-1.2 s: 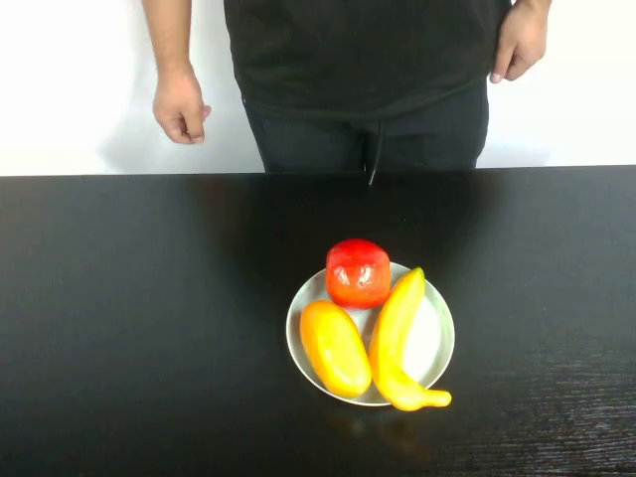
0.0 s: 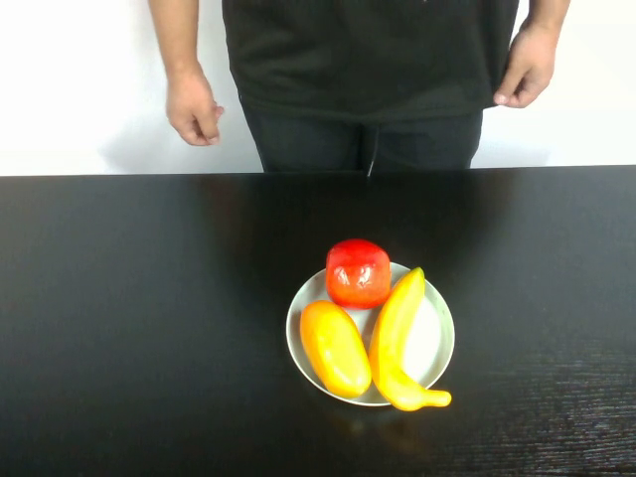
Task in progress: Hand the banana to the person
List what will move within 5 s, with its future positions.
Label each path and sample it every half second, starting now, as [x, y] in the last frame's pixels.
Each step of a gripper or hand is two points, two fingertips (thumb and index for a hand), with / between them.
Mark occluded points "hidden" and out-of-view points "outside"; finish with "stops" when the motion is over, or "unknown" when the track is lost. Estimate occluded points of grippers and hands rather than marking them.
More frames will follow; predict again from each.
yellow banana: [397, 346] [397, 346] [397, 346] [397, 346] [397, 346] [398, 346] [400, 345] [417, 318] [457, 252] [449, 143] [410, 144]
black robot gripper: outside outside outside outside [473, 338]/[521, 334] [389, 349]/[441, 344] [377, 356]/[427, 353] [385, 336]/[431, 327] [422, 276]/[461, 250] [417, 175]/[452, 141] [396, 176]/[422, 140]
hand on the left: [213, 140]/[203, 144] [228, 151]/[219, 157] [215, 153]/[207, 158] [214, 155]/[206, 160] [226, 159]/[218, 166] [232, 163]/[224, 170] [220, 160]/[213, 167] [215, 159]/[207, 165] [220, 160]/[212, 166] [240, 189]/[296, 199] [247, 196]/[306, 203]
hand on the right: [500, 100]/[513, 104] [486, 98]/[496, 101] [487, 97]/[498, 100] [489, 98]/[497, 104] [495, 90]/[502, 99] [495, 87]/[502, 97] [486, 90]/[494, 100] [482, 90]/[491, 99] [485, 85]/[495, 93] outside outside

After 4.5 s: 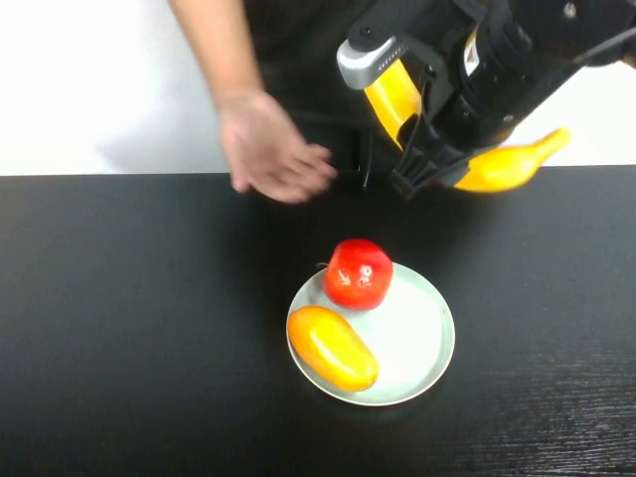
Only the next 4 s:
yellow banana: [449, 143] [410, 144] [371, 145] [336, 145] [319, 151] [321, 181] [315, 179] [296, 180] [291, 179]
black robot gripper: [417, 175]/[452, 141] [396, 176]/[422, 140] [375, 178]/[392, 138] [366, 176]/[373, 132] [418, 164]/[416, 109] [495, 168]/[506, 117] [542, 204]/[542, 149] outside outside
hand on the left: [240, 189]/[296, 199] [247, 196]/[306, 203] [253, 202]/[317, 207] [256, 209]/[323, 201] [249, 218]/[316, 172] [247, 226]/[316, 202] [247, 225]/[312, 197] [233, 228]/[294, 199] [231, 231]/[290, 198]
hand on the right: outside outside outside outside [497, 72]/[508, 77] [496, 73]/[507, 76] [486, 70]/[490, 77] [482, 77]/[488, 84] [478, 83]/[488, 90]

